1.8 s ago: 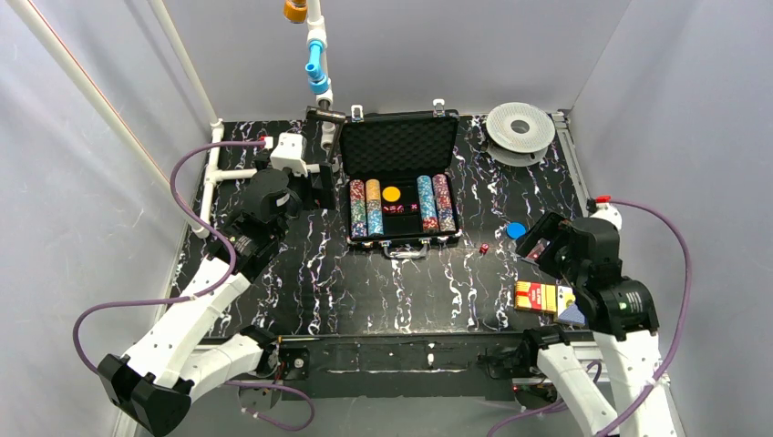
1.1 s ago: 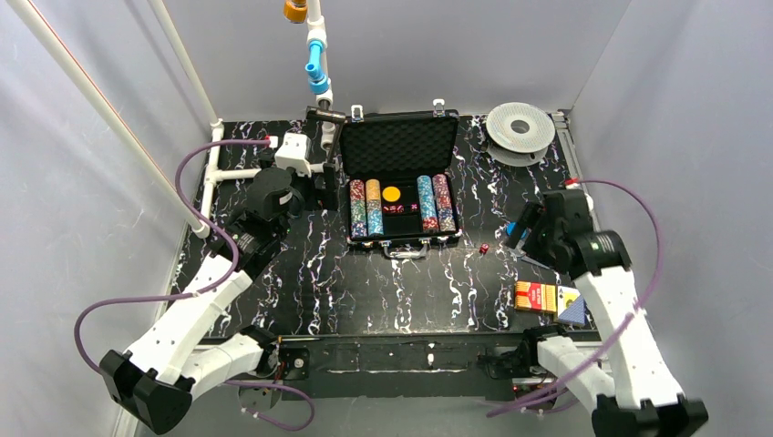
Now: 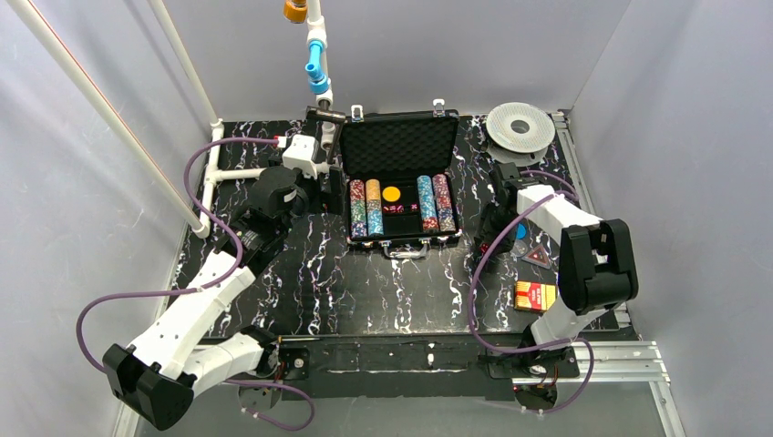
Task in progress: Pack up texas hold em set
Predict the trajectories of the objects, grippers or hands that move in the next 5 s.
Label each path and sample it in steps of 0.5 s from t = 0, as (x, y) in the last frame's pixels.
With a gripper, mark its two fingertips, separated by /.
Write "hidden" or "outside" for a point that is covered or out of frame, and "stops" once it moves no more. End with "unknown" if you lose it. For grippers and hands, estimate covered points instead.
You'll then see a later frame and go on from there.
red die: (484, 249) (484, 249) (484, 249) (484, 249) hidden hidden hidden (411, 202) stops
right gripper: (478, 246)/(493, 251) (479, 246)/(491, 251) (480, 246)/(490, 251) (481, 244)/(490, 249) (479, 232)/(487, 236) (449, 202)/(457, 203) (422, 193)/(431, 193) (407, 201)/(415, 201) stops

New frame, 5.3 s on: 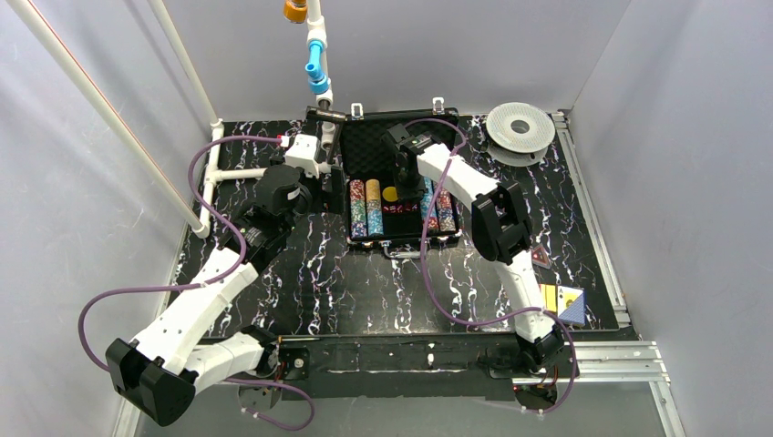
right gripper: (403, 204)/(412, 204) (403, 206)/(412, 206) (403, 206)/(412, 206) (402, 204)/(414, 204) (403, 198)/(414, 198) (403, 198)/(413, 198) (403, 206)/(412, 206) (408, 199)/(417, 199) (458, 226)/(477, 232) (507, 248)/(527, 262) (501, 233)/(523, 244)

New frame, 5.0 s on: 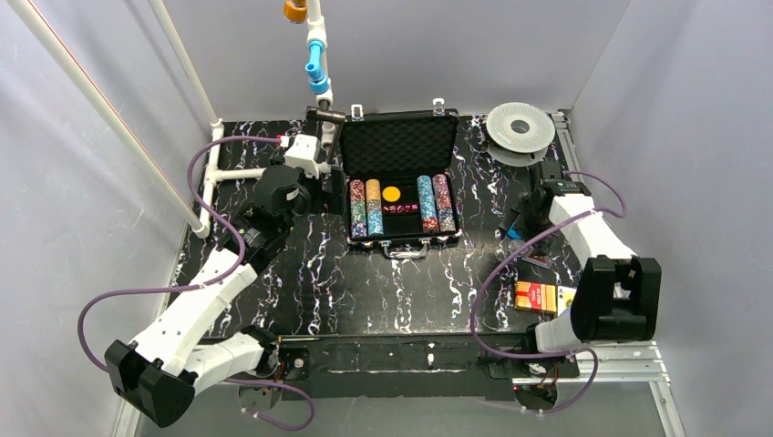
blue round button: (516, 231) (516, 231) (516, 231) (516, 231) (505, 225) (454, 200) (405, 175) (397, 178) (407, 192) (433, 209) (479, 223)
right gripper: (501, 233)/(523, 244) (503, 230)/(524, 240) (504, 227)/(526, 236) (506, 226)/(526, 234) (496, 221)/(515, 228) (445, 196)/(464, 201) (396, 173)/(415, 174) (388, 177)/(407, 177) (397, 190)/(416, 191) (423, 206)/(443, 208) (470, 218)/(489, 223)

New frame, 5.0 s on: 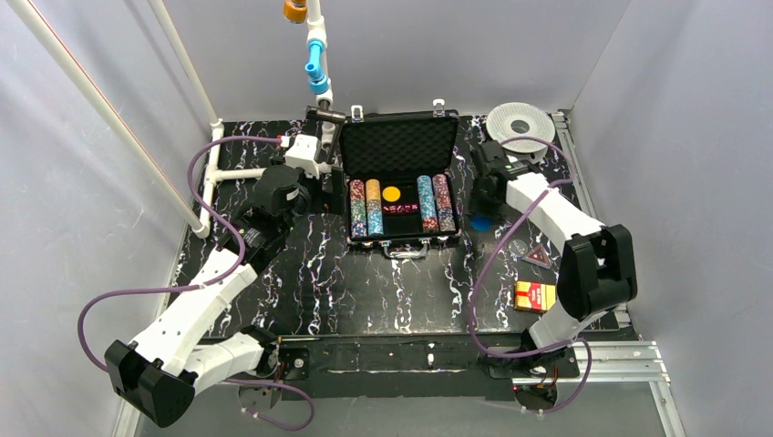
blue round button: (481, 223) (471, 225) (412, 195) (411, 204) (410, 213) (409, 222) stops
right gripper: (471, 218)/(490, 223) (462, 221)/(481, 225) (402, 193)/(421, 194) (401, 202)/(421, 202) (401, 212)/(420, 210) (400, 221)/(419, 218) (400, 221)/(419, 218) (396, 221)/(424, 217) (438, 216)/(461, 217) (499, 245)/(519, 261) (530, 263)/(544, 286)

